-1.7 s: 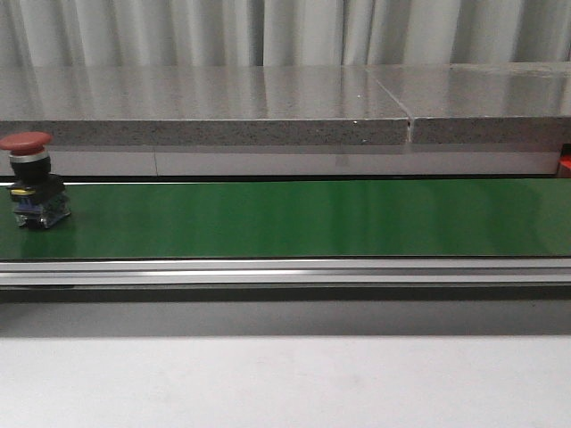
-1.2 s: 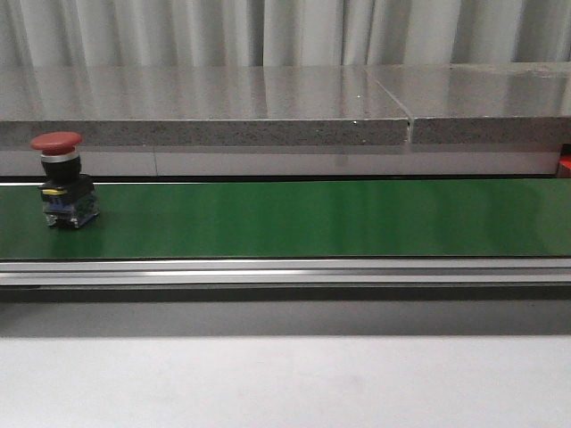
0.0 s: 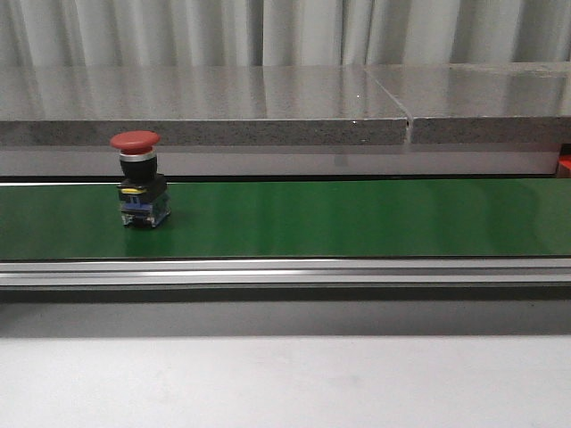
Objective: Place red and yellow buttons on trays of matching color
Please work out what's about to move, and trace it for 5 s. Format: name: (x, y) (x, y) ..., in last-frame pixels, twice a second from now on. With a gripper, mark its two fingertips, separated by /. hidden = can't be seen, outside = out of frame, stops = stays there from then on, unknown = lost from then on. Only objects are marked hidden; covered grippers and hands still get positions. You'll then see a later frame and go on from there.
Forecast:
red push button: (140, 179) (172, 179) (203, 178) (235, 178) (265, 178) (292, 177) (326, 177) (360, 177) (385, 171) hidden hidden
yellow push button: hidden hidden hidden hidden (0, 189) (6, 189) (39, 188) (72, 188) (105, 187) (137, 187) (168, 186)
robot's right gripper: outside outside outside outside outside outside (389, 45)/(411, 44) (343, 115)/(393, 111) (379, 153)/(408, 148) (464, 68)/(497, 66) outside

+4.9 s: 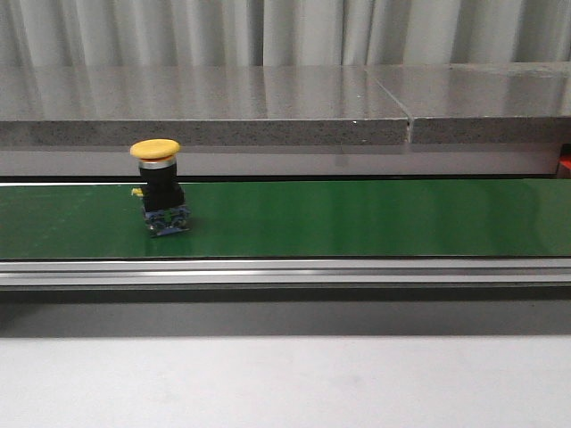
yellow push button: (161, 186) (194, 186) (224, 186) (256, 186) (288, 185) (313, 185) (344, 185) (375, 185) (407, 185) (440, 175) (474, 136)
robot's right gripper: outside outside outside outside outside outside outside (522, 91)/outside (431, 165)/(481, 157) (422, 151)/(452, 146) (508, 76)/(545, 79)

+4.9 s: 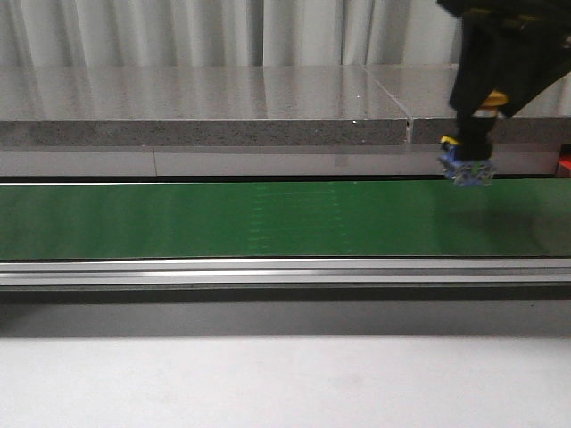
robot's right gripper: (469, 99)/(504, 100) outside outside outside outside outside outside outside outside outside outside

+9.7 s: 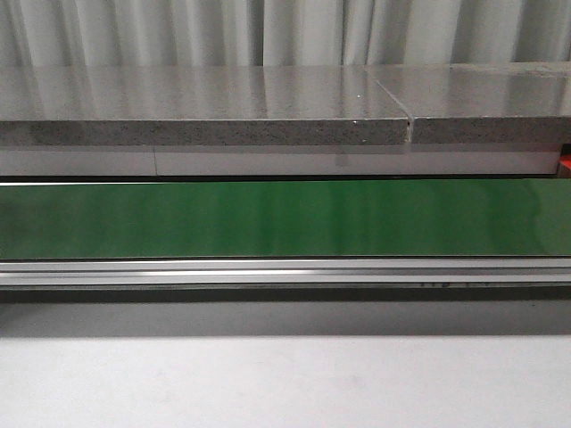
yellow push button: hidden hidden hidden hidden hidden hidden (46, 168) (68, 167) (89, 167) (114, 167) (142, 167)

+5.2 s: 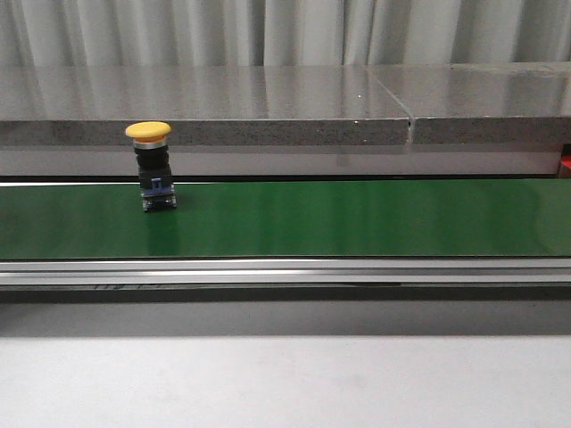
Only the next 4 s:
yellow push button: (153, 167) (179, 166) (206, 166) (232, 166) (257, 165) (283, 165) (309, 165) (335, 164) (355, 163)
red push button: hidden hidden hidden (0, 182) (9, 182) (34, 181) (61, 180) (88, 180) (116, 179)
robot's right gripper: outside outside outside outside outside (524, 0)/(540, 1) (401, 47)/(474, 46) (329, 105)/(392, 105) (339, 137)/(371, 133)

